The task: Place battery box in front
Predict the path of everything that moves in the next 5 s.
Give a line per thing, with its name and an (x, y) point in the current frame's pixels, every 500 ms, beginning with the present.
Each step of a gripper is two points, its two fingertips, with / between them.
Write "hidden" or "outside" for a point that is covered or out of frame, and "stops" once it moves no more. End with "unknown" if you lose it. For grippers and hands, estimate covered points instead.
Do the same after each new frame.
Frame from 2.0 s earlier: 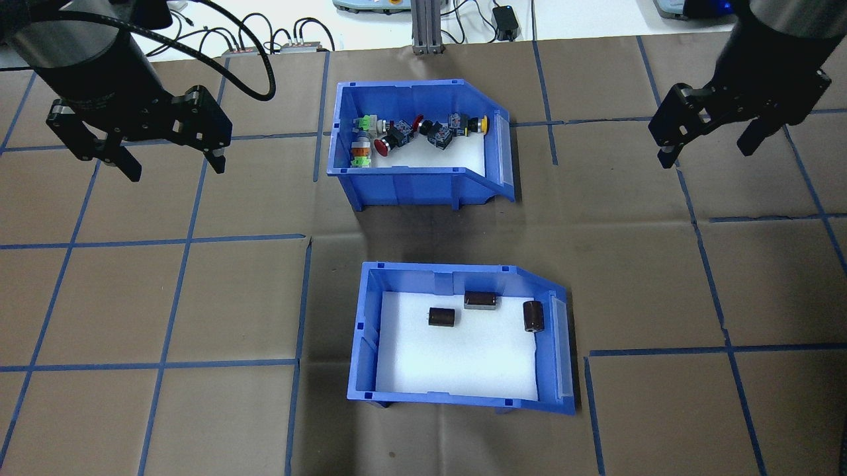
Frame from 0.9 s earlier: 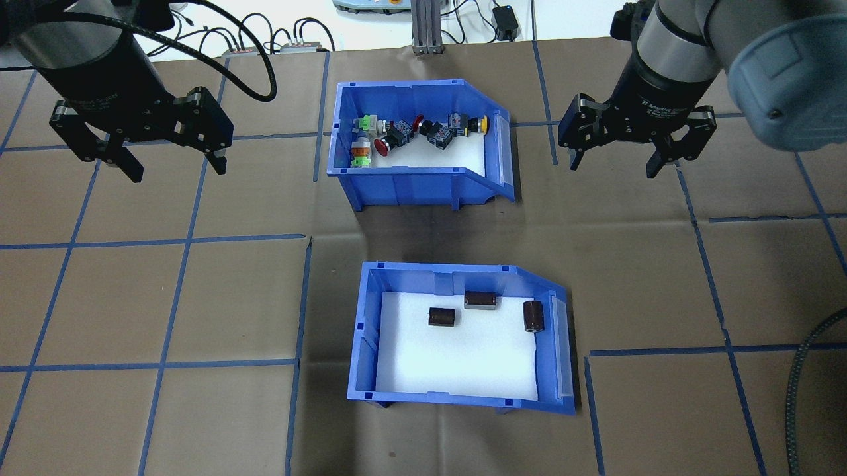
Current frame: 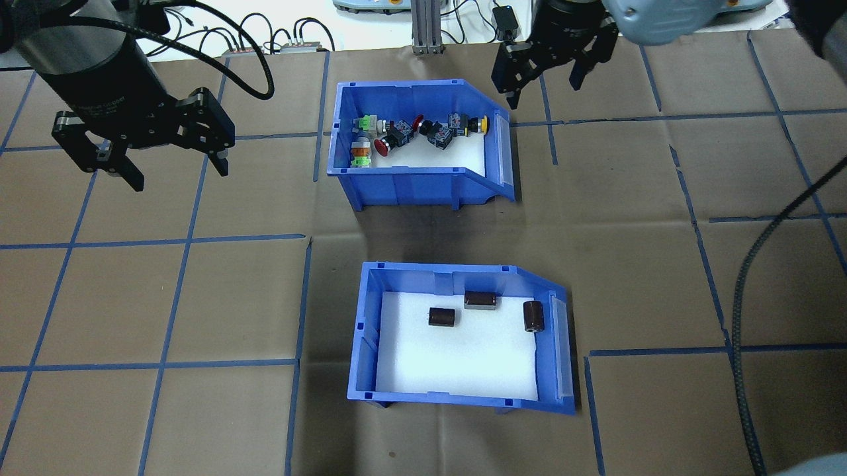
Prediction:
blue bin with black batteries: (461, 336) (461, 336) (461, 336) (461, 336) (461, 336) (461, 336) (461, 336) (461, 335) (465, 322) (452, 293) (419, 240)
blue bin with colored push buttons: (421, 143) (421, 143) (421, 143) (421, 143) (421, 143) (421, 143) (424, 136) (444, 106) (562, 59) (678, 67) (706, 136)
robot's left gripper: (144, 185)/(222, 171) (172, 278)/(235, 229) (284, 336)/(304, 273) (373, 366)/(372, 304) (403, 398)/(399, 336) (416, 413)/(414, 350) (428, 412)/(427, 354) (443, 397)/(442, 369) (446, 380)/(446, 380) (441, 357)/(441, 357) (399, 295)/(399, 295)
robot's right gripper: (512, 104)/(570, 87) (442, 107)/(477, 71) (393, 131)/(412, 88) (379, 181)/(387, 138) (392, 193)/(398, 151) (401, 188)/(403, 169) (402, 173)/(402, 172) (428, 137)/(428, 137) (547, 87)/(547, 87) (675, 92)/(675, 92) (711, 173)/(711, 173)

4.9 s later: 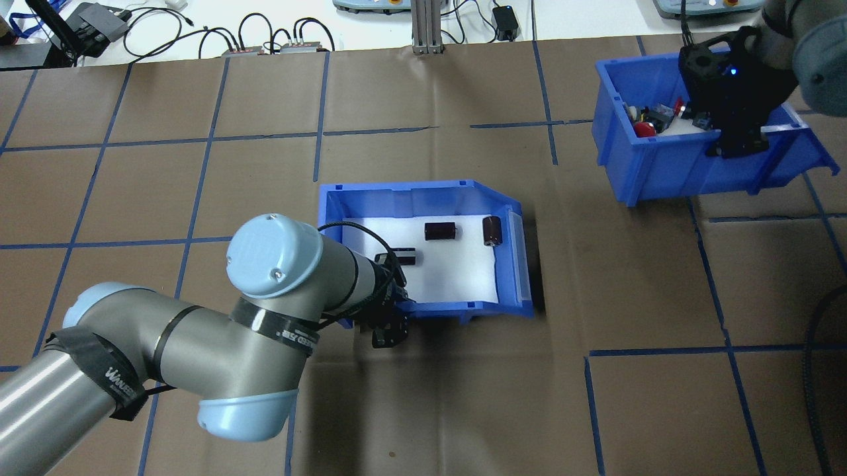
blue bin with black batteries: (423, 251) (401, 188) (427, 141) (442, 135) (446, 142) stops
blue bin with colored push buttons: (708, 126) (695, 181) (691, 193) (694, 200) (691, 230) (676, 275) (604, 279) (511, 282) (479, 289) (479, 294) (482, 300)
robot's left gripper: (410, 309)/(410, 309) (383, 239)/(383, 239) (415, 189)/(415, 189) (434, 188)/(434, 166) (428, 200)/(429, 155) (392, 195)/(398, 148) (283, 199)/(324, 155) (180, 189)/(251, 171) (138, 172)/(209, 179) (131, 173)/(202, 182) (140, 183)/(210, 191)
robot's right gripper: (710, 156)/(710, 156) (701, 221)/(701, 221) (698, 230)/(698, 230) (700, 236)/(700, 236) (698, 266)/(698, 265) (677, 321)/(677, 321) (601, 331)/(601, 330) (497, 339)/(497, 338) (462, 348)/(462, 346) (465, 382)/(464, 321) (468, 383)/(468, 322)

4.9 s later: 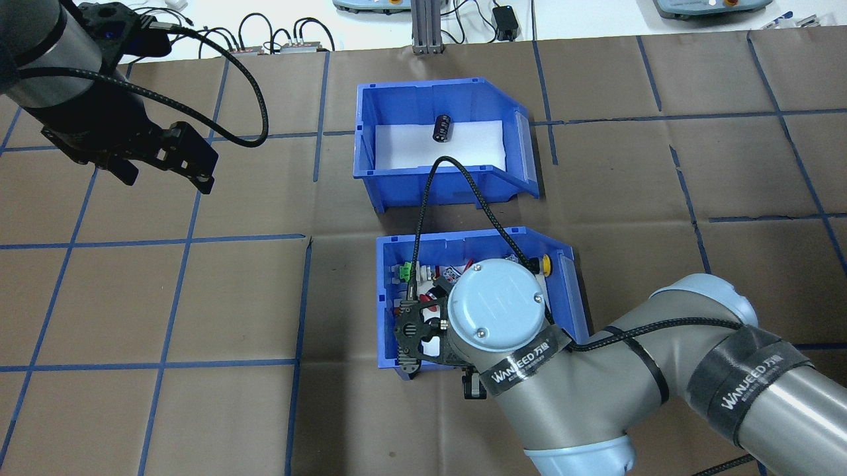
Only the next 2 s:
robot's left gripper: (136, 179)/(207, 187) (144, 194)/(216, 196) (146, 194)/(219, 194) (155, 193)/(228, 196) (156, 194)/(229, 197)
robot's right gripper: (467, 384)/(467, 324) (480, 373)/(482, 308) (543, 288)/(570, 230) (590, 197)/(657, 182) (604, 156)/(678, 159)

